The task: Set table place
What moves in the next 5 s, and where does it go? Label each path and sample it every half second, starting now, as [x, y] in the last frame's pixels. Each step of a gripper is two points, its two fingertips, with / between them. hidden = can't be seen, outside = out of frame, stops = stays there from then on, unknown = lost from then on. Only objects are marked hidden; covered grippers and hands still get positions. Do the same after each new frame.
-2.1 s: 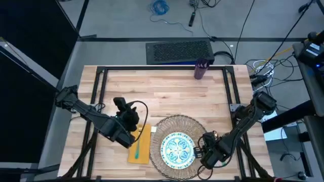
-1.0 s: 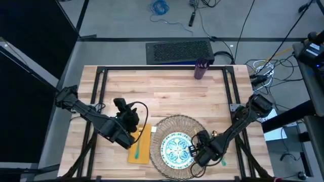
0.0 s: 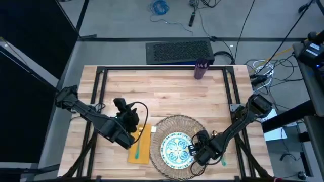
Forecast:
gold knife: [200, 147] [200, 147] [201, 146] [205, 148] [205, 149] [205, 149] [205, 149] hidden [207, 150] stops
left gripper: [133, 104]/[137, 108] [133, 104]/[137, 109] [133, 104]/[137, 109] [133, 104]/[137, 109] [133, 106]/[137, 110] [133, 106]/[137, 110] [133, 106]/[137, 110] [133, 106]/[137, 110] [135, 105]/[139, 109] [138, 100]/[142, 106] [129, 77]/[133, 83]
right gripper: [199, 148]/[201, 148] [200, 148]/[202, 148] [200, 146]/[202, 146] [204, 149]/[206, 149] [204, 149]/[206, 149] [204, 150]/[206, 150] [203, 150]/[207, 149] [202, 147]/[207, 148] [199, 135]/[204, 138] [196, 111]/[200, 117] [204, 75]/[208, 81]

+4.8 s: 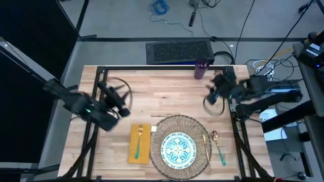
purple cup: [201, 69] [201, 69] [201, 69] [201, 69] [201, 71] [204, 81] [207, 92] [208, 100] [208, 104] [208, 106] [208, 107]
left gripper: [125, 85]/[130, 91] [135, 65]/[139, 70] [140, 65]/[143, 70] [141, 65]/[144, 70] [141, 66]/[144, 71] [141, 67]/[144, 72] [141, 68]/[144, 73] [142, 69]/[145, 75] [145, 71]/[148, 76] stops
right gripper: [206, 86]/[209, 92] [202, 59]/[207, 64] [199, 59]/[205, 63] [199, 60]/[205, 64] [200, 63]/[205, 66] [203, 75]/[207, 78] [206, 86]/[210, 89] [207, 95]/[211, 97] [207, 100]/[210, 102] [206, 102]/[210, 104] [203, 103]/[210, 107]

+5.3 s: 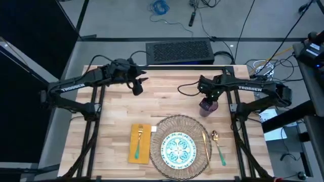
left gripper: [147, 72]/[149, 78] [147, 73]/[149, 79] [145, 80]/[146, 86] [137, 82]/[138, 88] [129, 85]/[131, 90] [128, 87]/[130, 92] [128, 89]/[130, 94] [129, 91]/[131, 95] [130, 92]/[132, 97] stops
right gripper: [201, 104]/[209, 109] [203, 100]/[211, 104] [219, 94]/[217, 101] [217, 96]/[217, 104] [215, 98]/[217, 106] [209, 102]/[212, 110] [206, 104]/[209, 112] [206, 106]/[208, 115] [206, 109]/[206, 119] [206, 111]/[208, 121] [207, 114]/[211, 123]

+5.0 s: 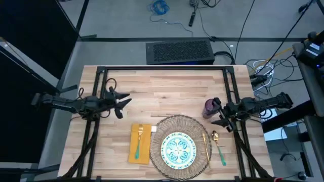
right gripper: [207, 114]/[211, 123] [209, 114]/[210, 125] [212, 124]/[218, 133] [213, 127]/[220, 135] [211, 127]/[218, 134] [209, 123]/[214, 131] [205, 108]/[206, 118] [203, 103]/[204, 112] [203, 102]/[203, 111] stops

